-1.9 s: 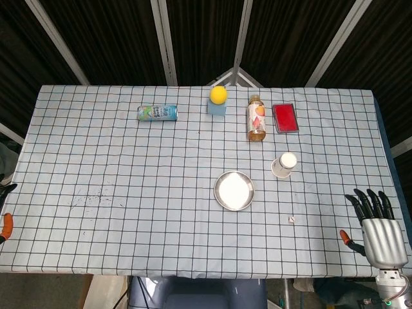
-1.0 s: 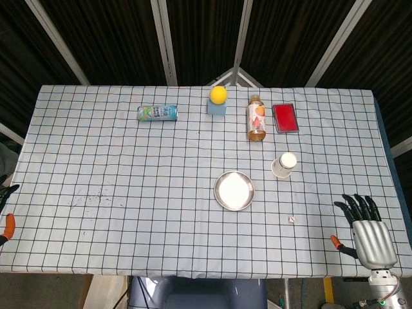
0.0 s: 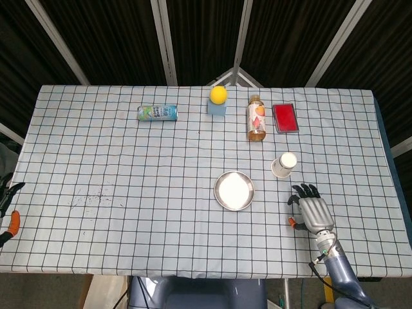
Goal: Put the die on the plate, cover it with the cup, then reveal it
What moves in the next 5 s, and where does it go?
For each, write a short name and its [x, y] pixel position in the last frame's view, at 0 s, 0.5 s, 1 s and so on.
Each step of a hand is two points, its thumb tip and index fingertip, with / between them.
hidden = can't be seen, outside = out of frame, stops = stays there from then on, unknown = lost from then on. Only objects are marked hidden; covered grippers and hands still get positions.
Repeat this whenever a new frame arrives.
small white die: [292, 220] [292, 220] [292, 220] [292, 220] [288, 213] [247, 206] [229, 197] [232, 189] stops
left robot hand: [15, 211]/[25, 183] [19, 212]/[28, 184] [21, 212]/[30, 184] [21, 212]/[31, 184] [22, 212]/[32, 184] [20, 211]/[30, 184] [11, 209]/[19, 181] stops
right robot hand: [290, 219]/[288, 204] [295, 223]/[294, 210] [294, 225]/[294, 214] [293, 224]/[294, 216] [289, 217]/[291, 210] [248, 210]/[249, 203] [231, 201]/[232, 194] [234, 193]/[234, 186] [237, 186]/[231, 162] [259, 167]/[254, 143] [274, 163]/[270, 140]

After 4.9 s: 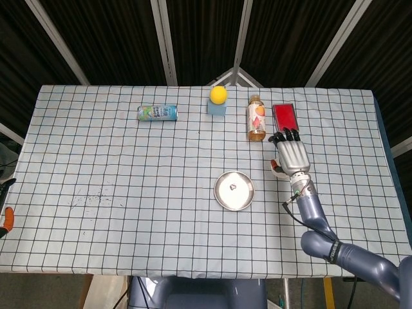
white paper cup: [284, 165] [284, 165] [284, 165] [284, 165] [281, 166] [274, 165] [249, 183] [234, 189] [234, 187] [235, 190] [230, 199]
right robot hand: [272, 161]/[269, 140] [279, 170]/[276, 141] [285, 173]/[282, 144] [288, 173]/[286, 150] [286, 173]/[285, 153] [280, 172]/[278, 152] [256, 188]/[252, 168] [240, 195]/[235, 175] [239, 193]/[234, 173] [240, 196]/[234, 177] [235, 205]/[229, 186]

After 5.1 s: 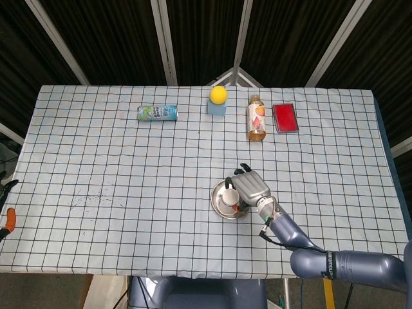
white paper cup: [229, 200] [220, 198] [221, 189] [225, 193] [223, 205] [213, 208] [214, 199] [224, 199] [224, 208] [232, 184] [260, 174]
round metal plate: [231, 199] [226, 200] [225, 193] [227, 194] [224, 205] [218, 210] [219, 207] [222, 203] [223, 208] stops
right robot hand: [234, 207]/[227, 187] [224, 203]/[219, 185] [226, 195]/[220, 176] [232, 199]/[224, 180] [228, 213]/[221, 193] [219, 216]/[213, 195] [222, 206]/[216, 186] [233, 204]/[225, 186] [234, 214]/[225, 194] [240, 191]/[234, 171] [268, 181]/[263, 162]

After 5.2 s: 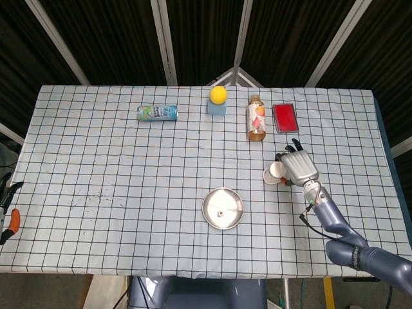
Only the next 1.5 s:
right robot hand: [282, 180]/[277, 160] [286, 183]/[277, 149] [305, 190]/[294, 149] [337, 227]/[341, 182]

